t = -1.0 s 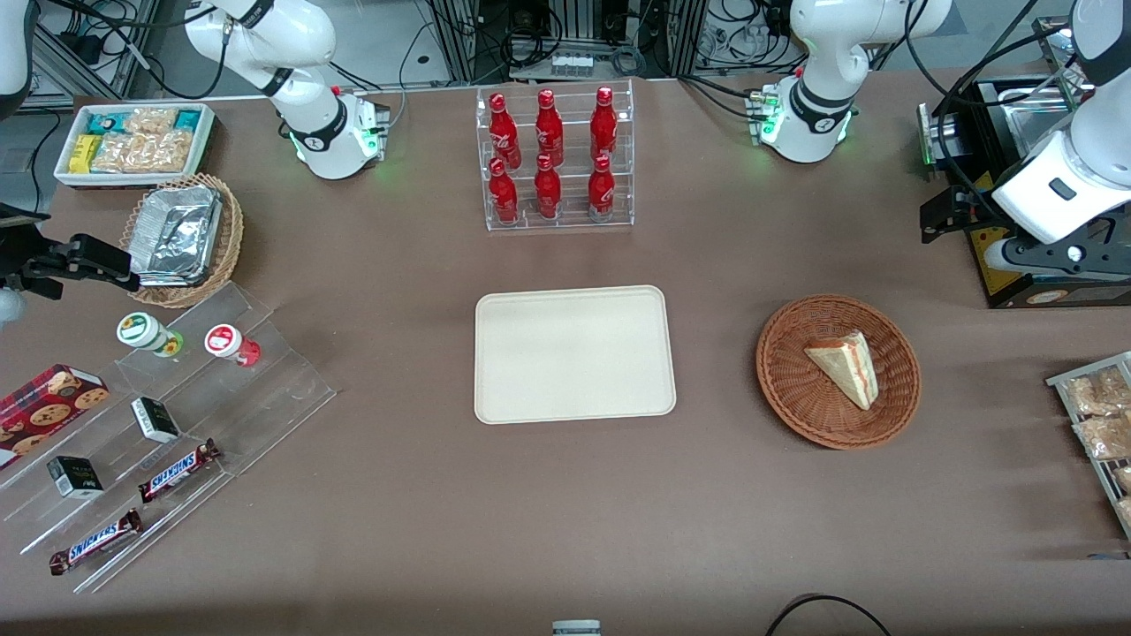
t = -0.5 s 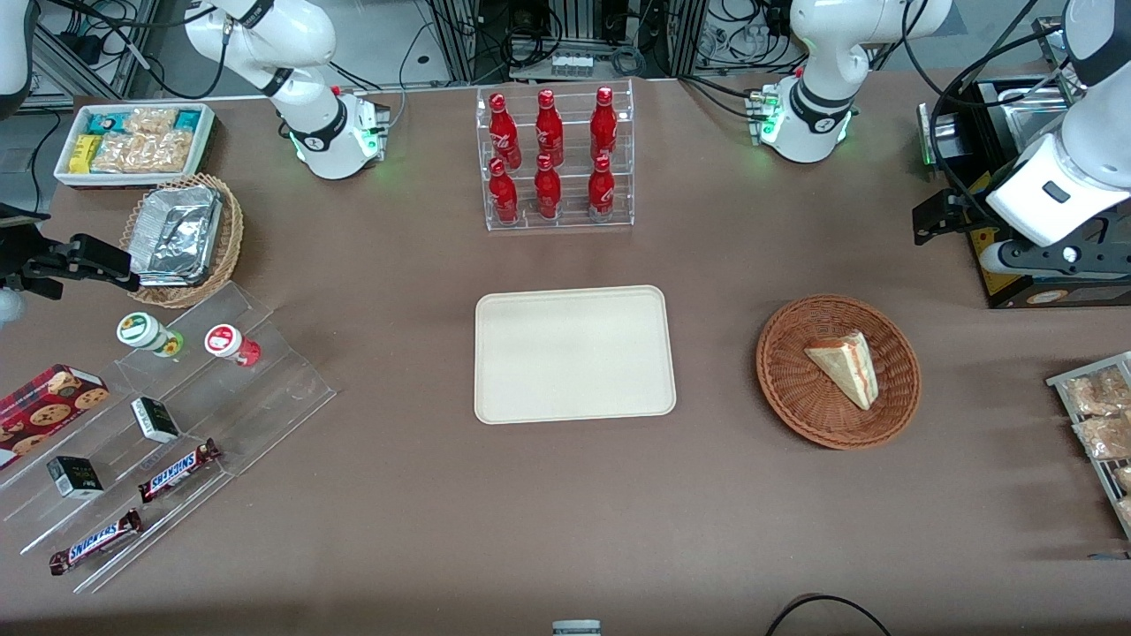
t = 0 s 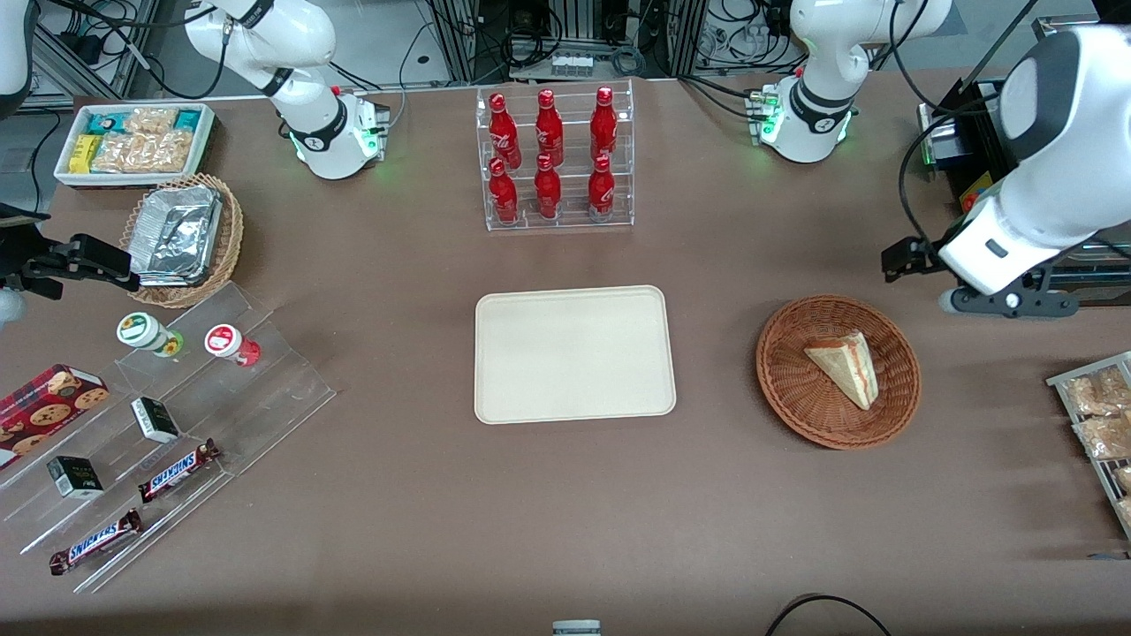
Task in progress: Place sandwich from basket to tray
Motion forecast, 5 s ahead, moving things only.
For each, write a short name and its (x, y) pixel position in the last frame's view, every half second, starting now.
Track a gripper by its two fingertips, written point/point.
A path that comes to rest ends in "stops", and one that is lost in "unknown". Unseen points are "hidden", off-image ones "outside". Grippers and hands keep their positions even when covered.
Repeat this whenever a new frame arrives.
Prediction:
triangular sandwich: (846, 366) (846, 366) (846, 366) (846, 366) (846, 366) (846, 366) (846, 366) (849, 366) (822, 356) (724, 353) (624, 353)
gripper: (891, 276)/(957, 279) (867, 314)/(926, 316) (865, 345)/(917, 336) (859, 365)/(897, 336) (848, 368)/(883, 339) (837, 367)/(871, 338) (832, 365)/(859, 343) (840, 358)/(851, 349) (816, 342)/(824, 338) (712, 332)/(720, 329) (614, 331)/(622, 330)

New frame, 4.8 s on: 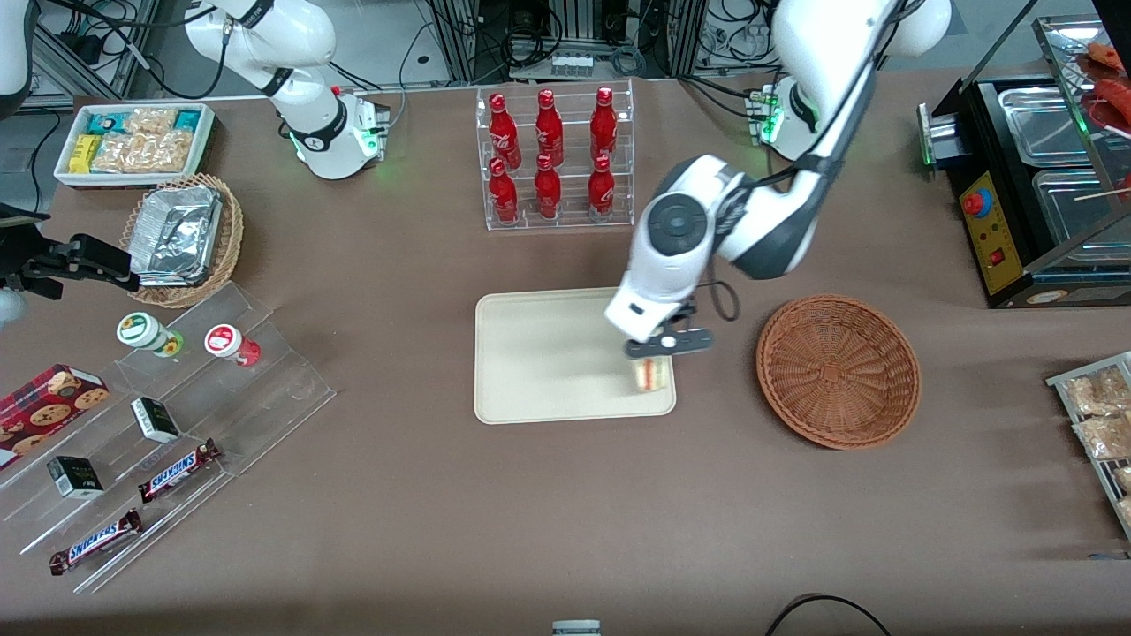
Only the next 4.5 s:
triangular sandwich: (649, 353) (581, 352) (571, 348) stops
gripper: (642, 329)/(651, 328) (578, 330)/(587, 330) (569, 330)/(577, 330) (568, 329)/(576, 329) (562, 329)/(582, 328) (539, 333)/(587, 330) (560, 324)/(616, 322) (635, 345)/(695, 342) (743, 337)/(806, 337) (847, 288)/(912, 290)

